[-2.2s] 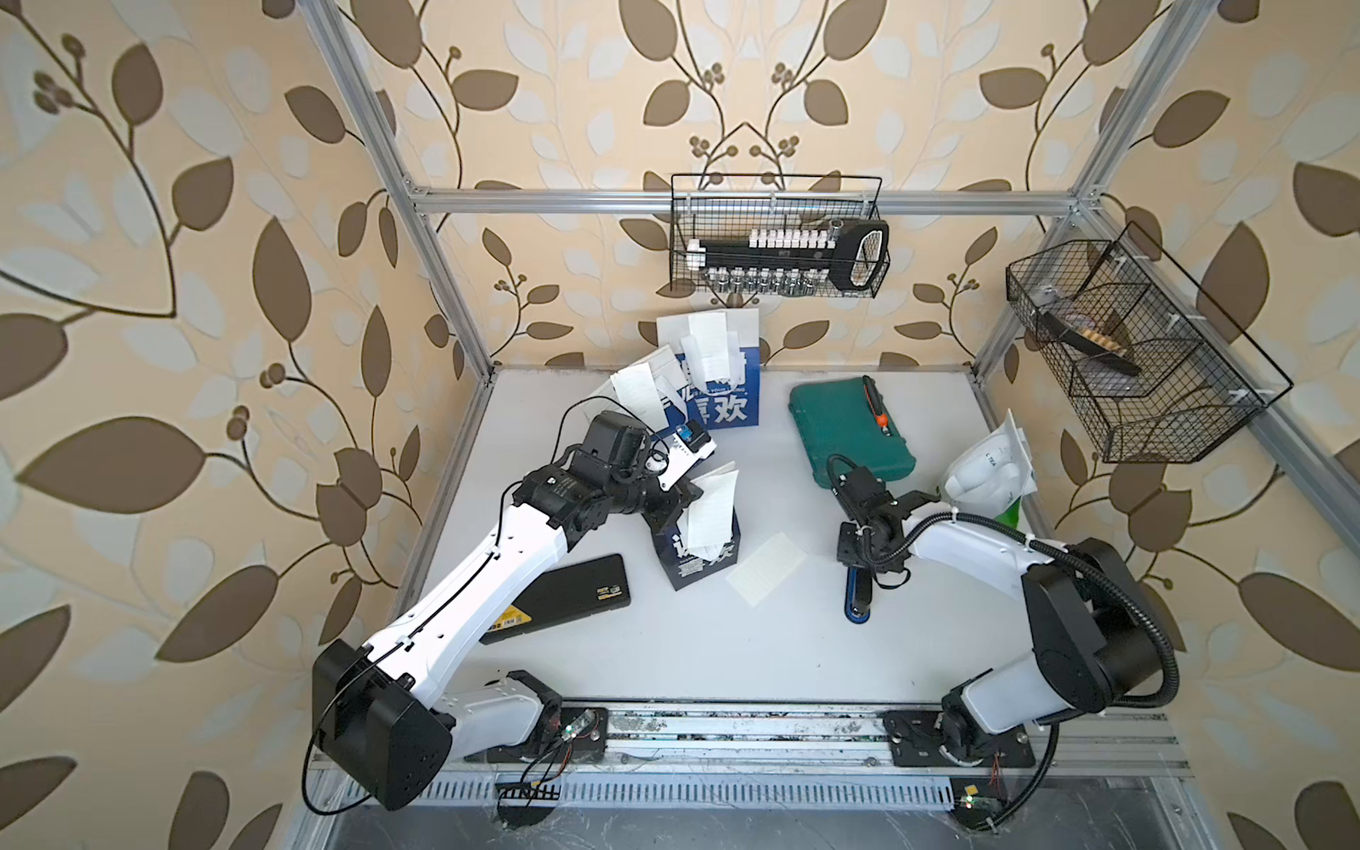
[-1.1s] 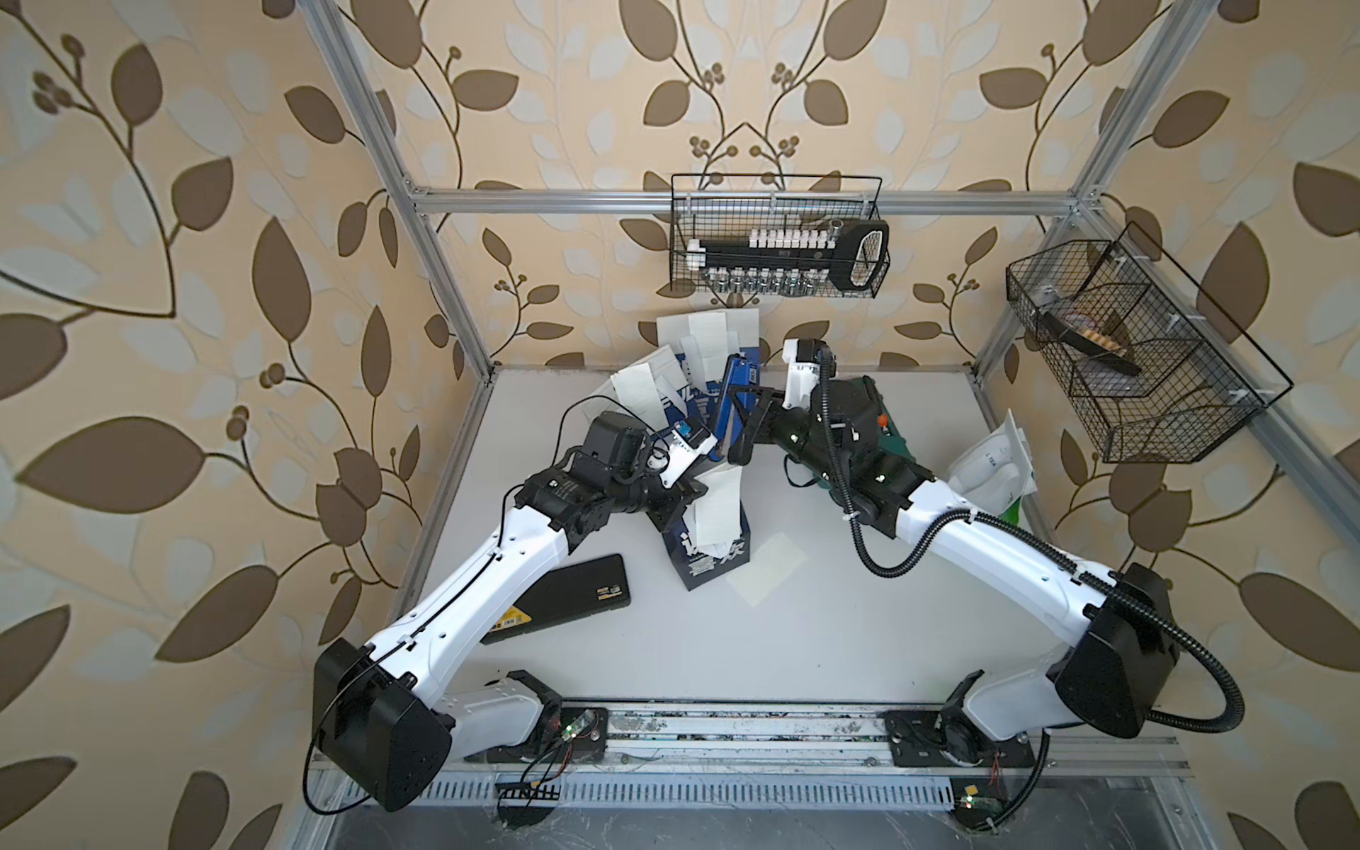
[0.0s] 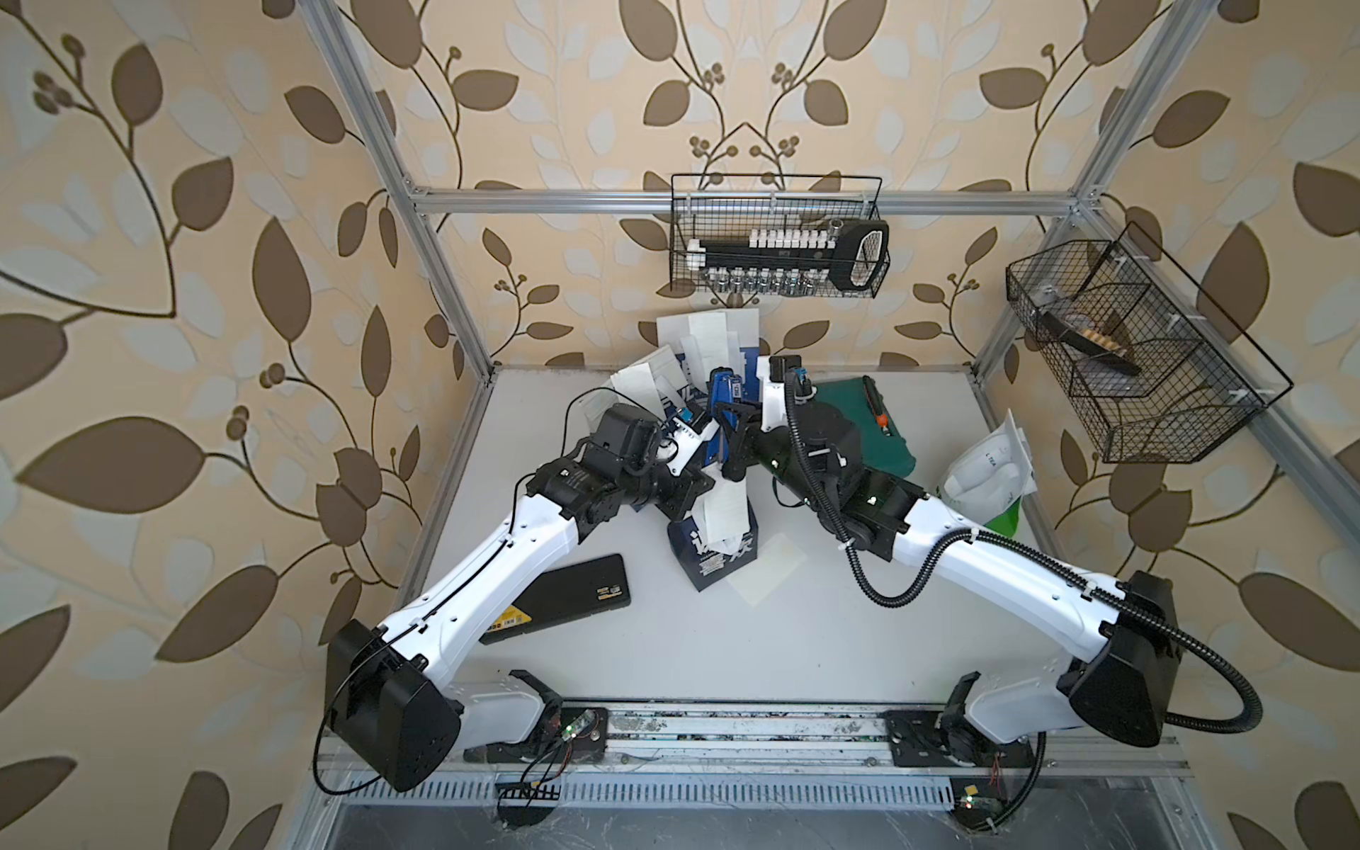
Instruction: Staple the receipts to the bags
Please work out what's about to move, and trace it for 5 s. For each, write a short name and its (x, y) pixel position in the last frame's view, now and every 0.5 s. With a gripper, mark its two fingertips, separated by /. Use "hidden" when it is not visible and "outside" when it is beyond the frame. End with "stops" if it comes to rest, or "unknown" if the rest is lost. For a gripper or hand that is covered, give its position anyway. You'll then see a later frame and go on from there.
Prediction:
blue stapler: (727, 423) (730, 425) (739, 440) (742, 461) (737, 476) (733, 492) (731, 493) (729, 487) (731, 493) (733, 500) (738, 490)
dark navy paper bag: (712, 531) (719, 533) (739, 534) (756, 540) (755, 545) (748, 544) (744, 552) (740, 543) (740, 551) (741, 561) (745, 536)
white paper receipt: (725, 506) (728, 506) (737, 503) (744, 508) (746, 515) (746, 516) (742, 522) (738, 517) (737, 526) (737, 536) (743, 521)
robot's left gripper: (708, 480)/(710, 482) (711, 478)/(713, 479) (715, 481)/(717, 482) (728, 473)/(730, 475) (730, 482)/(731, 483) (725, 494)/(726, 496) (724, 502)/(725, 504) (720, 496)/(721, 498) (724, 506)/(725, 508) (725, 510)/(725, 512) (729, 494)/(729, 496)
robot's right gripper: (719, 404)/(730, 403) (724, 406)/(735, 404) (727, 422)/(738, 419) (732, 438)/(743, 434) (714, 477)/(743, 447) (772, 497)/(784, 456) (741, 546)/(738, 499) (736, 534)/(735, 487) (742, 514)/(743, 468) (721, 521)/(720, 503) (719, 504)/(725, 468)

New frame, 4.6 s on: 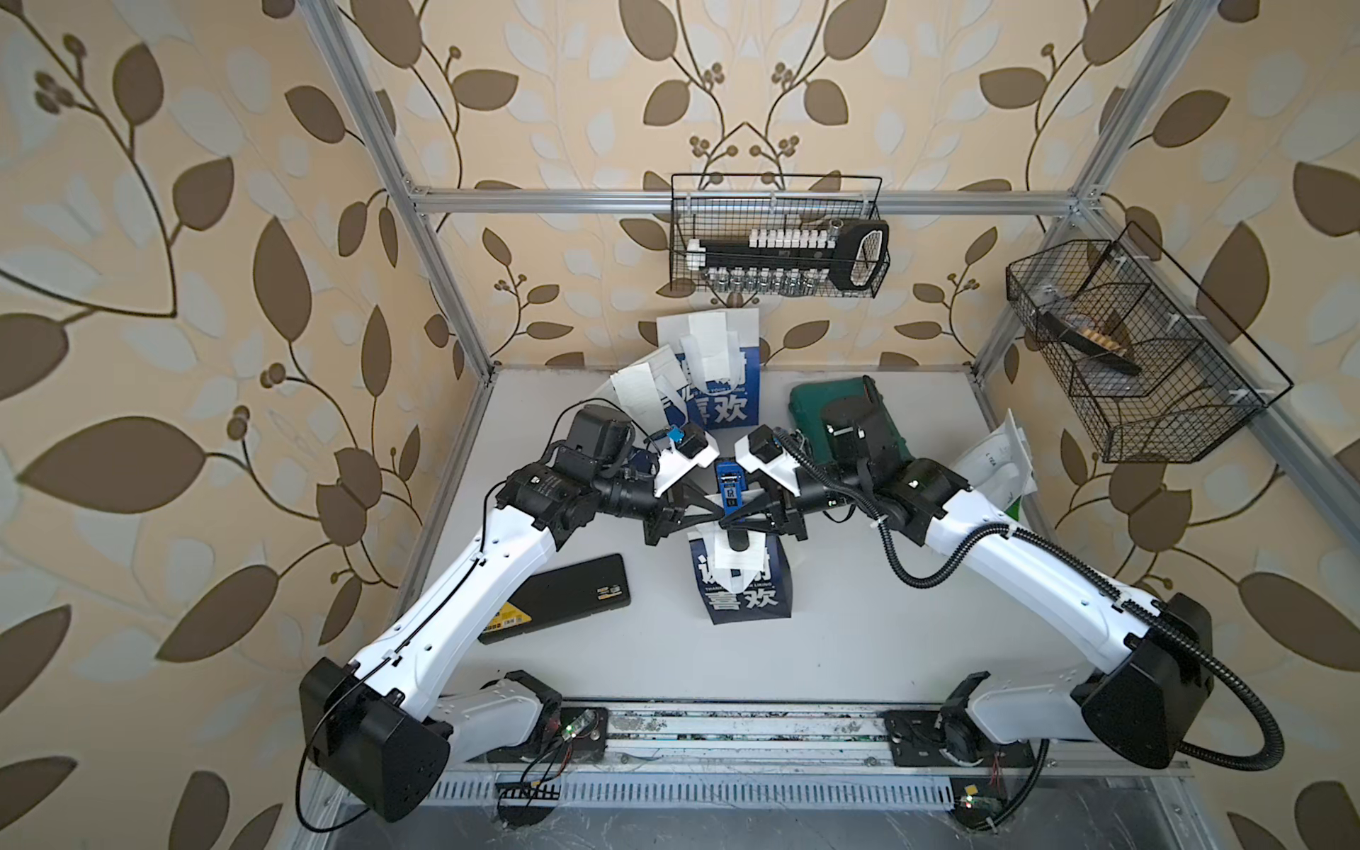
blue stapler: (733, 501) (739, 487) (744, 455) (783, 473) (826, 493) (854, 521) (851, 555) stops
dark navy paper bag: (742, 563) (746, 529) (752, 531) (741, 506) (729, 479) (725, 458) (733, 450) stops
white paper receipt: (737, 538) (744, 516) (742, 499) (738, 475) (734, 449) (735, 428) (744, 421) stops
green and white paper bag: (988, 480) (988, 480) (988, 480) (988, 480) (988, 480) (988, 480) (988, 480) (986, 484) (982, 491) (982, 491) (947, 485)
robot's left gripper: (724, 511)/(724, 513) (731, 490)/(732, 493) (729, 471)/(730, 473) (731, 463)/(732, 465) (733, 448)/(734, 450) (740, 402)/(756, 417) (724, 371)/(769, 406) (656, 393)/(715, 402) (651, 414)/(708, 419) stops
robot's right gripper: (720, 520)/(719, 503) (720, 494)/(728, 457) (733, 447)/(742, 435) (762, 425)/(770, 419) (880, 413)/(889, 415) (859, 498)/(869, 500) (852, 532)/(861, 535) (858, 487)/(895, 497) (1012, 412)/(1066, 437) (1016, 440)/(1067, 459) (1007, 452)/(1009, 452)

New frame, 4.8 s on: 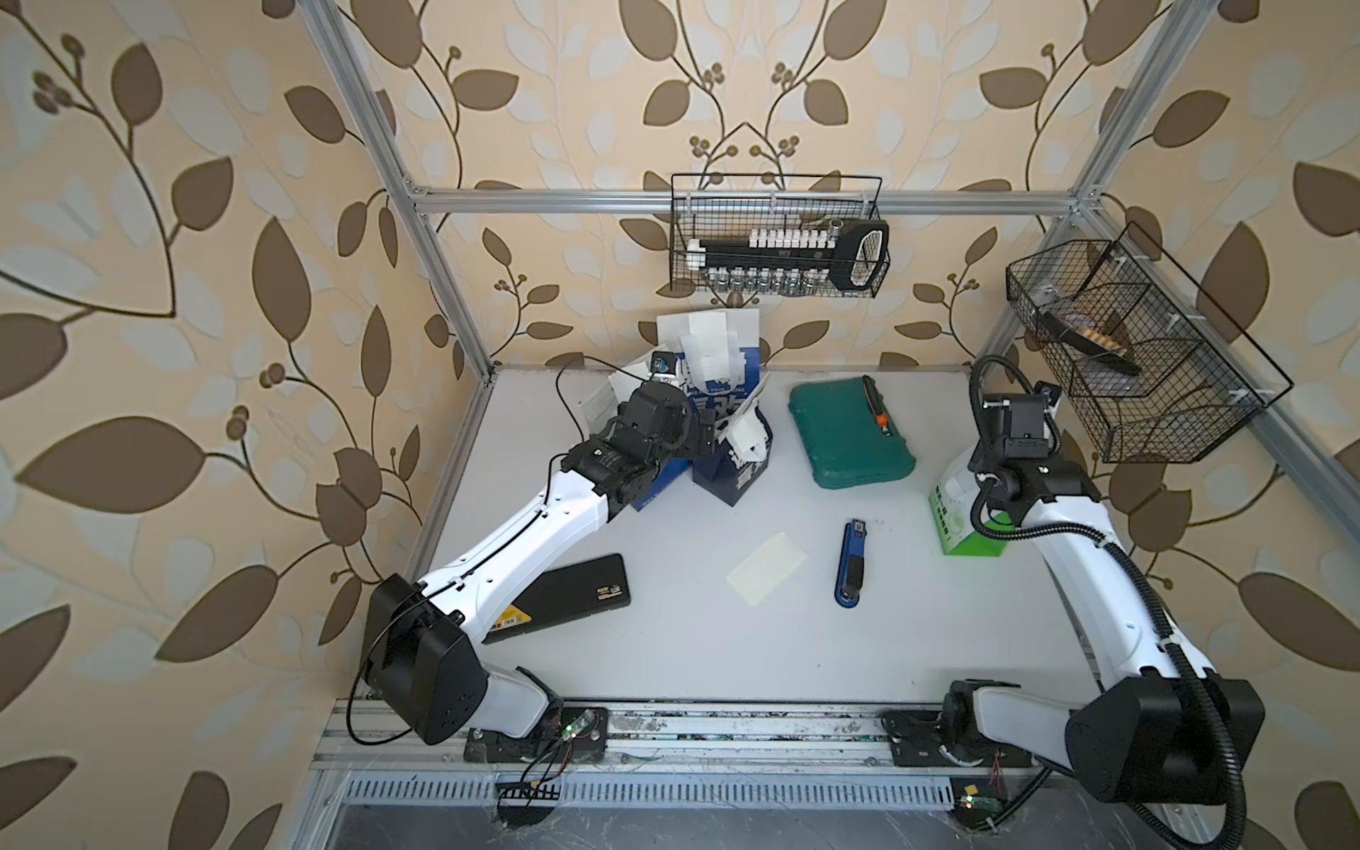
green and white paper bag: (982, 491) (879, 473) (776, 455) (699, 550) (710, 512) stops
white paper receipt: (765, 567) (765, 567) (765, 567) (765, 567) (765, 567) (765, 567) (765, 567) (766, 569) (767, 569) (748, 522) (729, 506)
robot's left gripper: (650, 412)/(708, 417) (650, 404)/(705, 409) (661, 387)/(708, 420) (676, 444)/(713, 478) (670, 473)/(708, 500) (665, 466)/(708, 489) (620, 414)/(677, 421) (610, 410)/(668, 412) (611, 411)/(669, 413) (665, 403)/(711, 432) (723, 469)/(745, 494)
robot's right gripper: (1009, 451)/(1037, 461) (950, 411)/(951, 411) (825, 410)/(826, 409) (715, 485)/(715, 484) (707, 477)/(713, 466) (764, 469)/(794, 449) (791, 566)/(824, 556) (772, 565)/(801, 554) (783, 560)/(784, 560) (766, 514)/(766, 513) (747, 498)/(747, 497)

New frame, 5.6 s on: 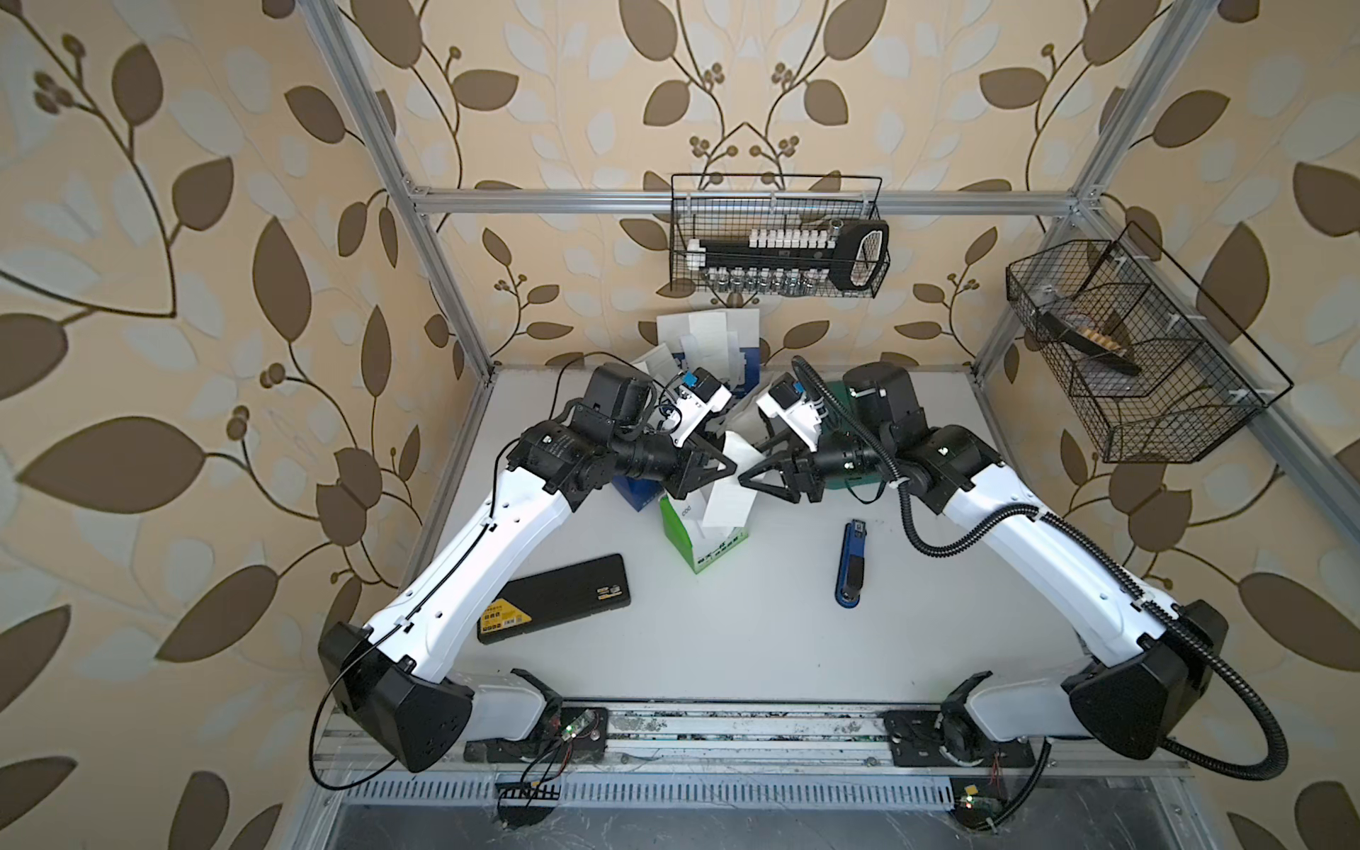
white paper receipt: (735, 480) (739, 446) (745, 440) (743, 464) (741, 482) (740, 485) (722, 504) stops
robot's left gripper: (732, 468)/(734, 469) (733, 426)/(734, 426) (738, 424)/(739, 424) (750, 434)/(757, 440) (748, 439)/(749, 439) (719, 422)/(741, 433) (672, 446)/(703, 457) (671, 466)/(701, 477) stops
robot's right gripper: (741, 478)/(750, 460) (761, 437)/(768, 425) (740, 438)/(740, 438) (734, 470)/(734, 470) (734, 487)/(734, 486) (741, 484)/(741, 483) (720, 508)/(720, 508) (722, 488)/(723, 488) (712, 494)/(712, 494) stops

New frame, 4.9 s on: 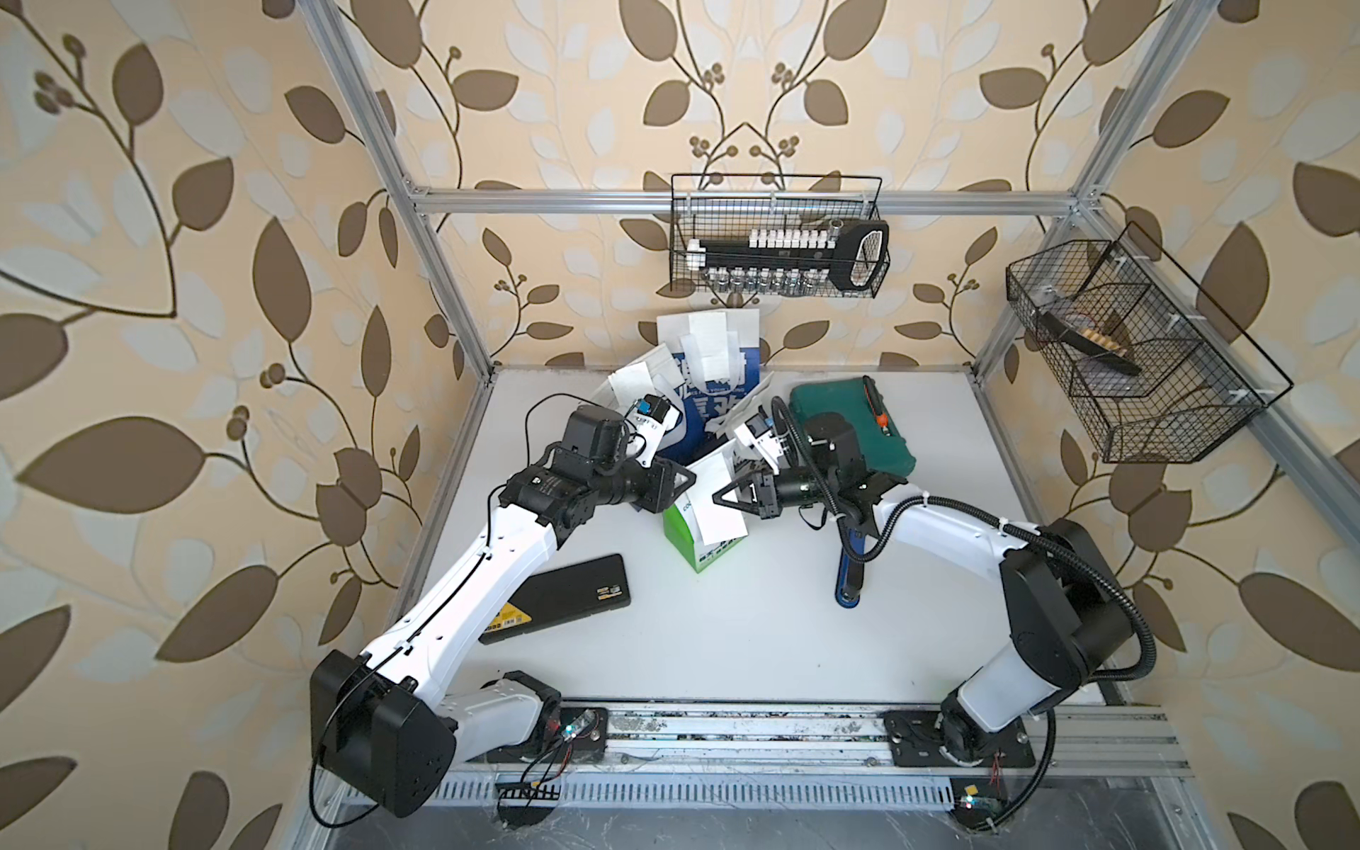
blue stapler: (850, 563) (850, 563) (850, 563) (850, 563) (850, 563) (848, 560) (831, 527) (765, 395) (740, 404) (735, 402) (737, 415)
green and white paper bag: (703, 510) (703, 506) (706, 506) (707, 506) (711, 507) (714, 509) (716, 516) (718, 516) (726, 524) (735, 523) (740, 518)
white paper receipt: (714, 499) (712, 489) (714, 484) (714, 483) (722, 487) (729, 493) (731, 501) (731, 501) (736, 504) stops
robot's left gripper: (678, 473)/(694, 479) (686, 475)/(688, 475) (684, 476)/(696, 481) (689, 479)/(691, 480) (700, 475)/(702, 476) (709, 481)/(710, 483) (711, 490)/(712, 491) (712, 490)/(714, 491) (715, 489)/(716, 490) (717, 486)/(718, 488) (717, 475)/(718, 476)
robot's right gripper: (714, 498)/(714, 498) (712, 496)/(712, 496) (712, 490)/(712, 490) (712, 491)/(713, 491) (800, 463)/(825, 467) (847, 555)/(871, 560) (826, 506)/(838, 508) (763, 388)/(774, 388) (733, 396)/(743, 396) (725, 392)/(736, 392) (723, 404)/(734, 402)

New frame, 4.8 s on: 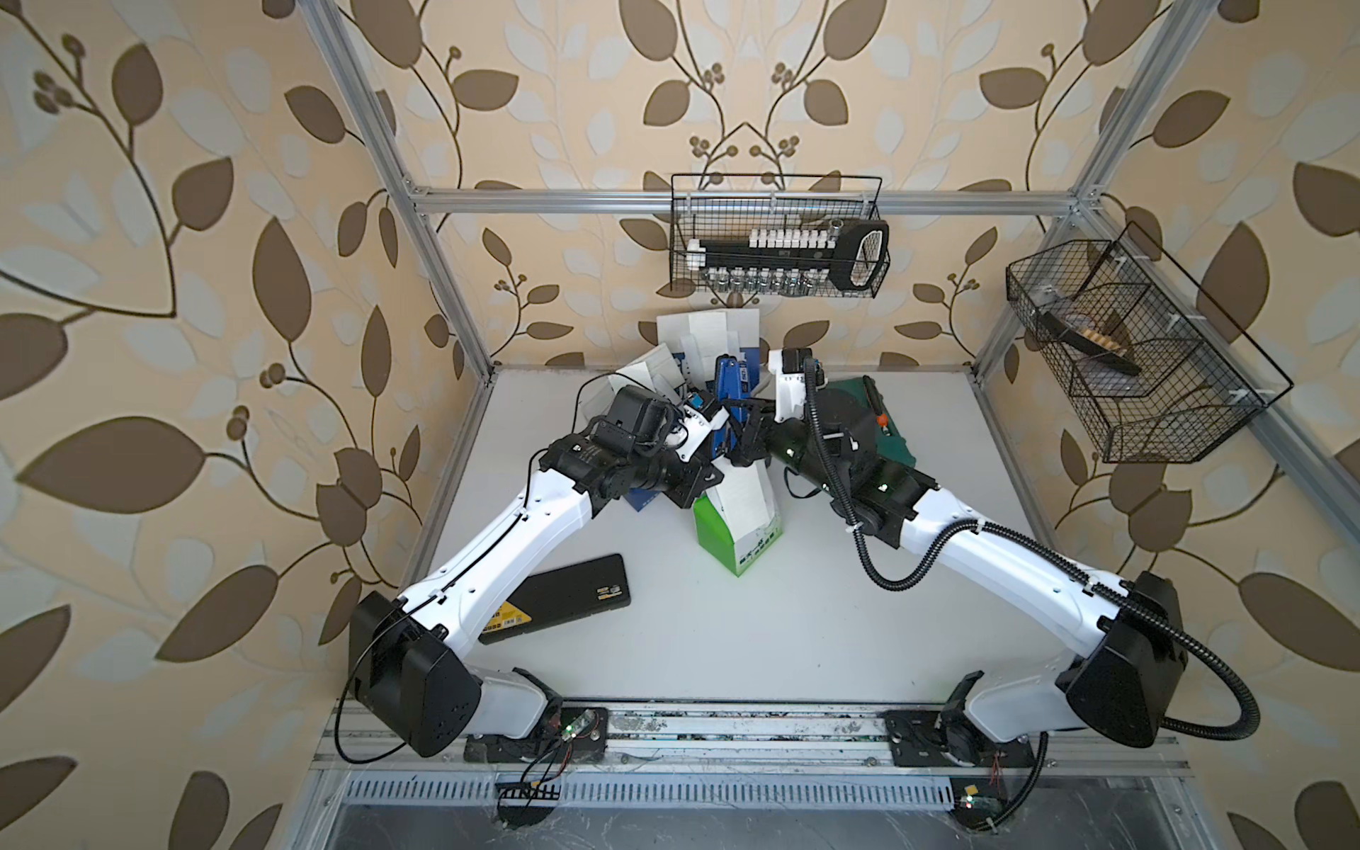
blue stapler: (735, 410) (739, 422) (744, 445) (749, 469) (755, 476) (758, 480) (754, 487) (750, 487) (750, 463) (761, 455) (780, 459)
green and white paper bag: (737, 516) (744, 521) (749, 525) (752, 529) (752, 537) (750, 540) (751, 550) (758, 555) (754, 529) (746, 527) (752, 542)
robot's left gripper: (717, 475)/(718, 476) (717, 474)/(719, 475) (719, 472)/(721, 473) (721, 486)/(723, 488) (720, 492)/(721, 494) (723, 498)/(724, 500) (722, 504)/(723, 506) (720, 495)/(721, 497) (723, 478)/(724, 480) (723, 470)/(724, 472) (737, 464)/(738, 466)
robot's right gripper: (724, 403)/(734, 402) (723, 414)/(735, 411) (724, 443)/(737, 438) (727, 461)/(756, 435) (777, 485)/(788, 448) (762, 515)/(763, 474) (741, 523)/(735, 484) (730, 517)/(728, 483) (728, 463)/(744, 435) (754, 444)/(760, 437) (779, 437)/(785, 433)

